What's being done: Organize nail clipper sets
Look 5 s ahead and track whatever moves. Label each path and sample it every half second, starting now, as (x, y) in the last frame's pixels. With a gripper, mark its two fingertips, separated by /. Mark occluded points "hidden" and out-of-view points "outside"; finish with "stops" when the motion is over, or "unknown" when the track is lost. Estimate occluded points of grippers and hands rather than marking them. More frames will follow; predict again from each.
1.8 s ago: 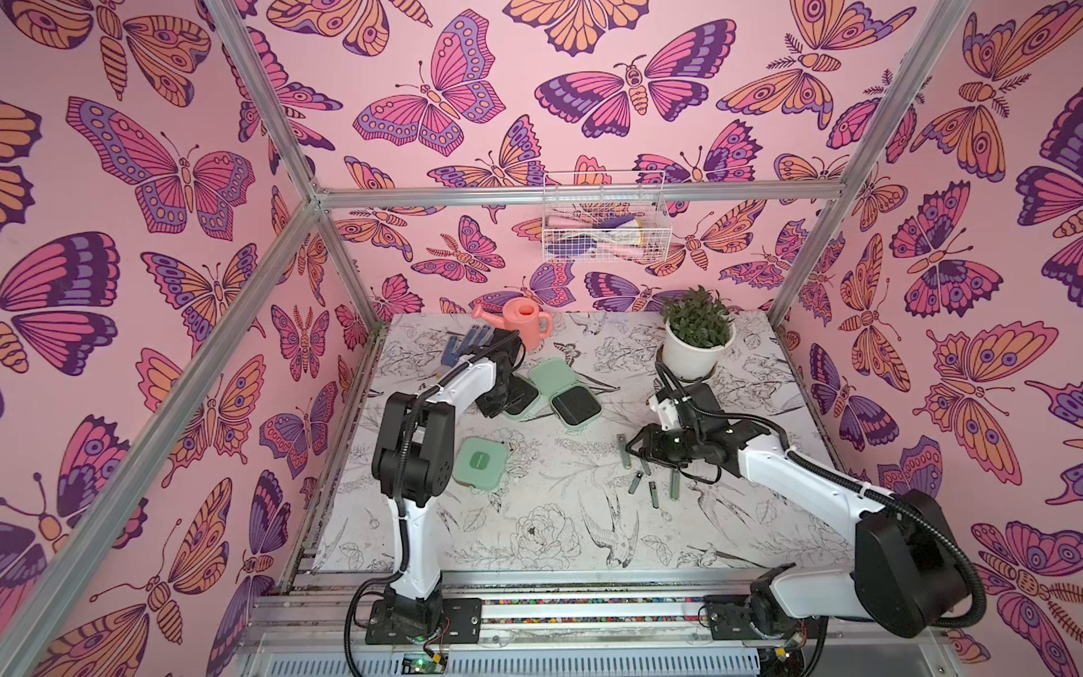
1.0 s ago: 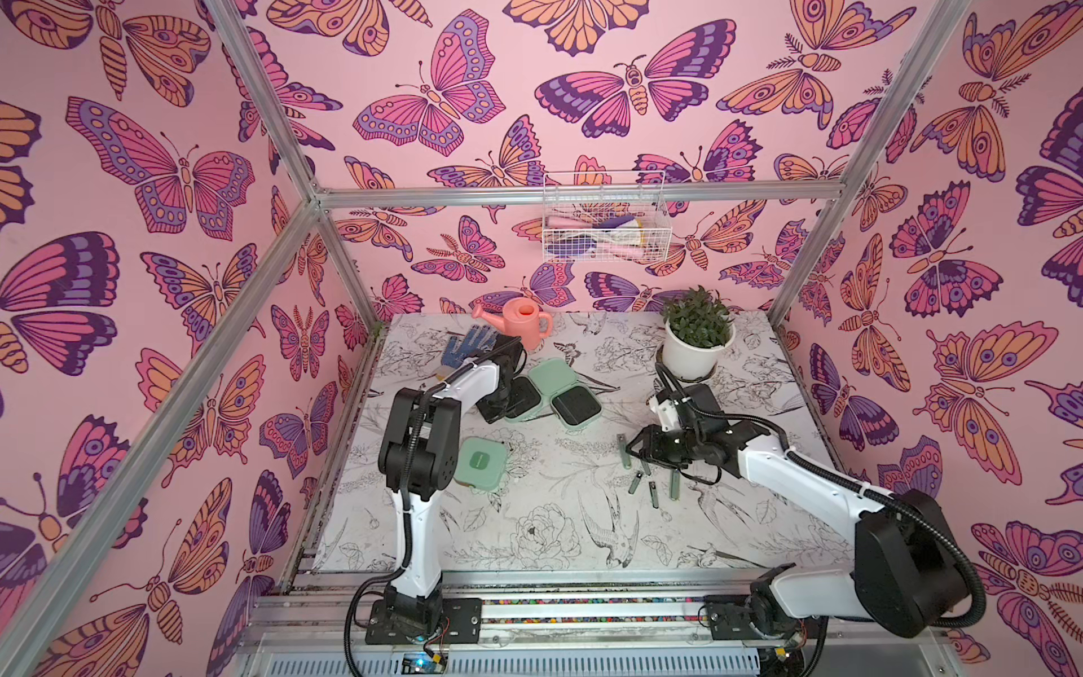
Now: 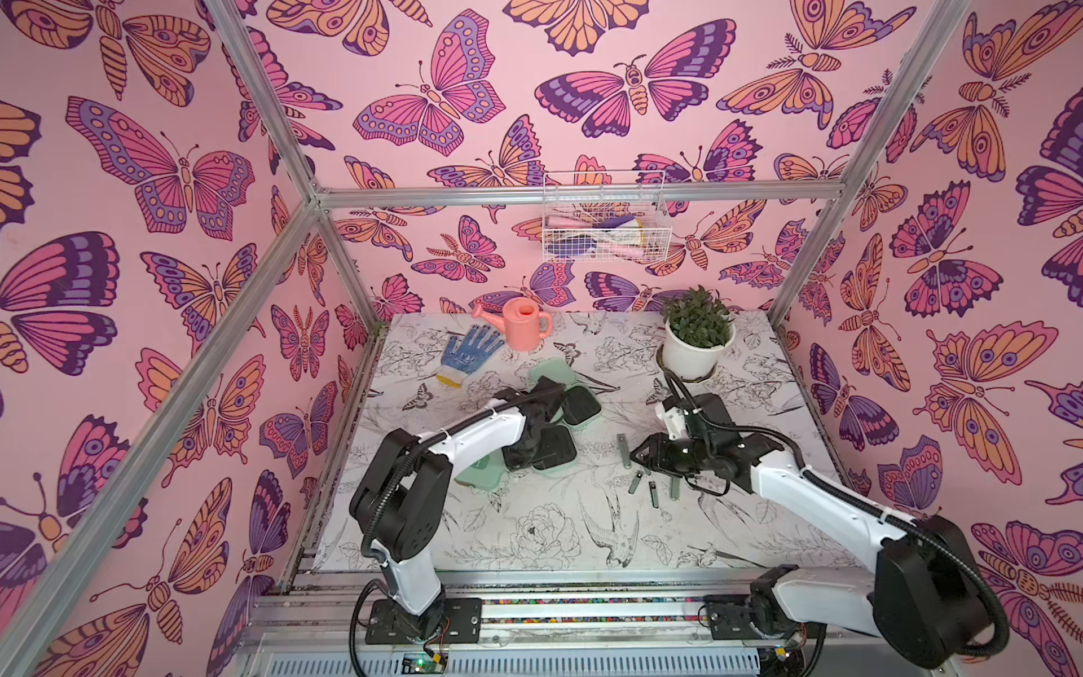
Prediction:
open mint green manicure case: (540, 432) (547, 457) stops
large green nail clipper: (623, 450) (623, 450) (623, 450) (623, 450) (623, 450) (623, 450) (623, 450) (622, 450) (620, 450) (615, 450) (589, 458)
robot's left gripper: (530, 461)/(531, 460) (538, 494)/(539, 494) (539, 492)/(542, 490) (532, 491)/(558, 473) (511, 452)/(547, 431) (516, 427)/(549, 414) (520, 429)/(551, 419) (522, 430)/(552, 420) (524, 429)/(553, 420) (520, 432)/(548, 422) (502, 433)/(528, 420)
robot's right gripper: (630, 456)/(642, 460) (641, 471)/(653, 475) (641, 475)/(654, 479) (643, 474)/(659, 477) (644, 462)/(663, 466) (613, 450)/(634, 449) (613, 446)/(628, 446) (615, 447)/(624, 447) (615, 446)/(622, 446) (615, 443)/(621, 442) (571, 464)/(577, 459)

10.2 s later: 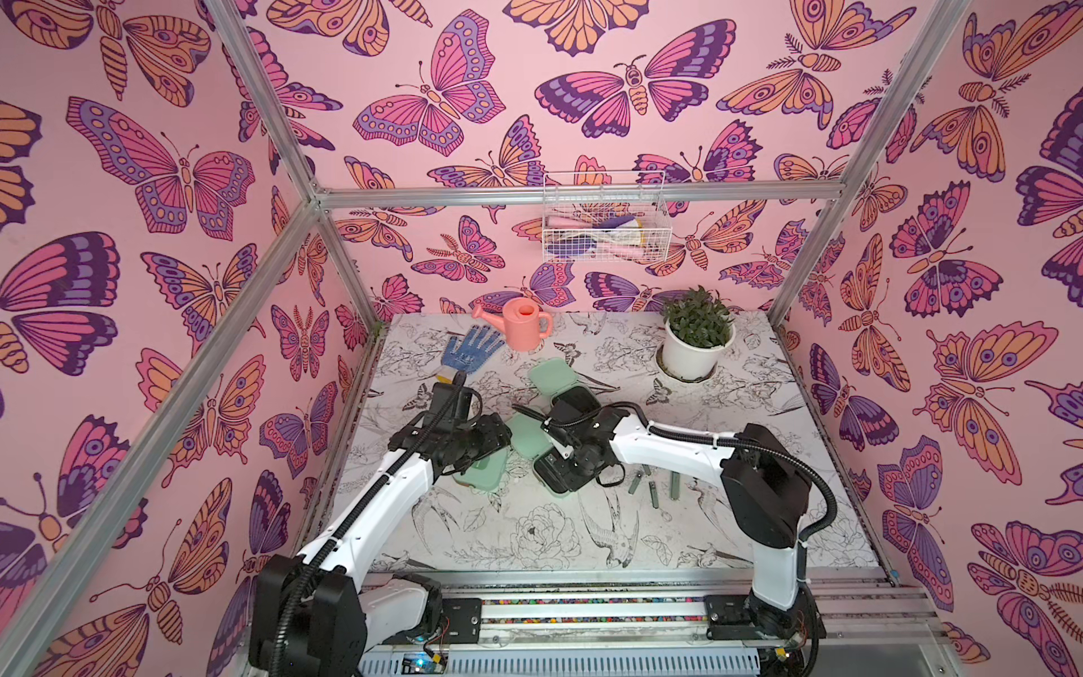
medium green nail clipper: (645, 464) (645, 464) (645, 464) (645, 464) (645, 464) (645, 464) (645, 464) (645, 464) (645, 464) (641, 463) (614, 461)
robot's right gripper: (567, 478)/(572, 475) (567, 483)/(570, 481) (567, 483)/(569, 482) (566, 469)/(573, 466) (613, 427)/(625, 424) (636, 457)/(654, 452) (639, 460)/(651, 457) (638, 461)/(647, 459) (641, 463)/(647, 462) (643, 465)/(647, 464) (619, 441)/(622, 440)

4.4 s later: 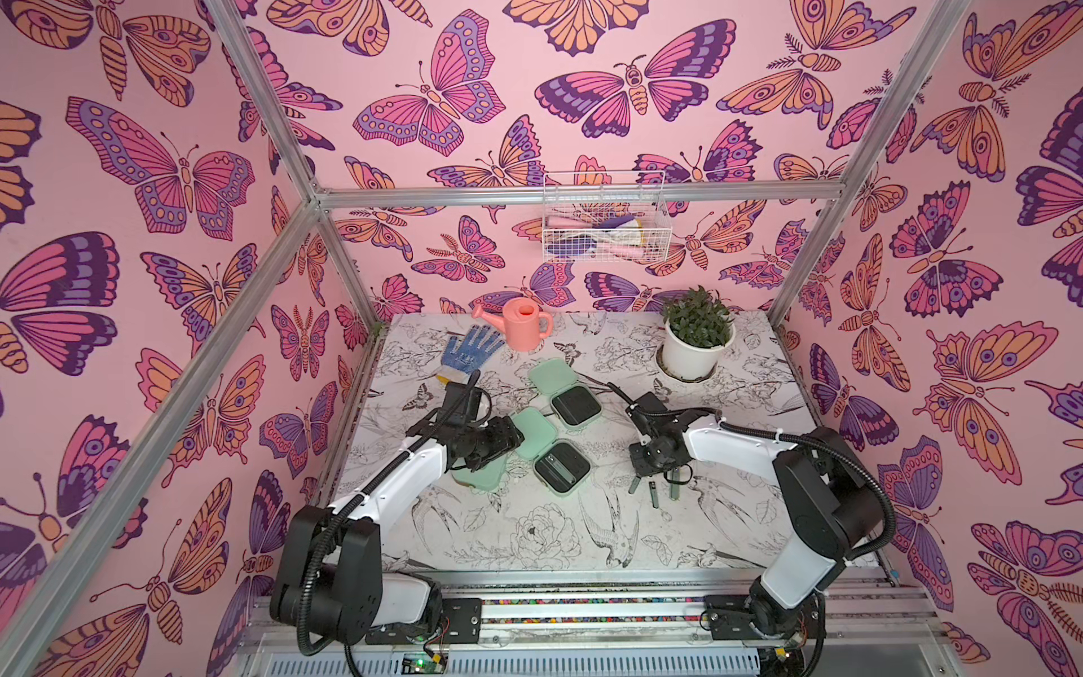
medium green nail clipper: (645, 464) (617, 461) (590, 458) (573, 458) stops
robot's right gripper: (642, 464)/(647, 463) (627, 443)/(631, 442) (579, 453)/(582, 451) (567, 459)/(570, 456) (565, 465)/(568, 462) (563, 463)/(566, 461) (565, 464)/(568, 461) (565, 464)/(568, 462) (566, 462)/(571, 458) (567, 458)/(573, 453) (612, 464)/(625, 458)

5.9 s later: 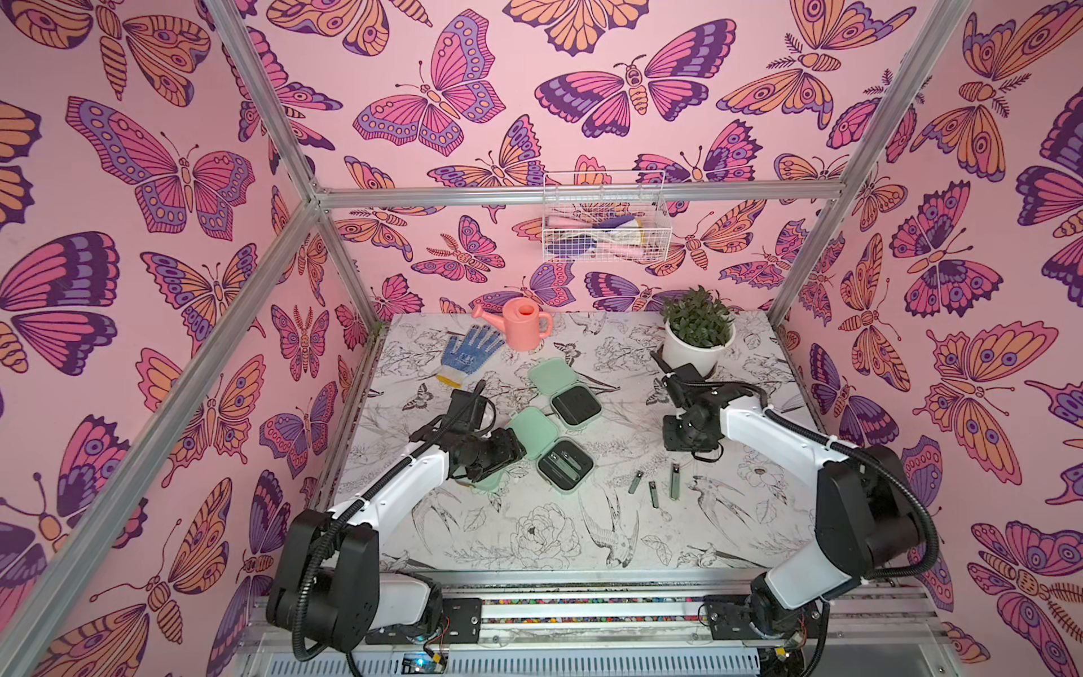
slim green nail clipper: (653, 494) (653, 494) (653, 494) (653, 494) (653, 494) (653, 494) (652, 494) hidden hidden (579, 449) (577, 452)
robot's right gripper: (668, 442)/(687, 444) (662, 449)/(680, 448) (649, 475)/(665, 474) (647, 491)/(661, 490) (647, 495)/(657, 494) (651, 499)/(659, 498) (648, 495)/(656, 494) (645, 480)/(649, 480) (585, 433)/(588, 431) (572, 446)/(574, 443) (572, 451)/(575, 448)

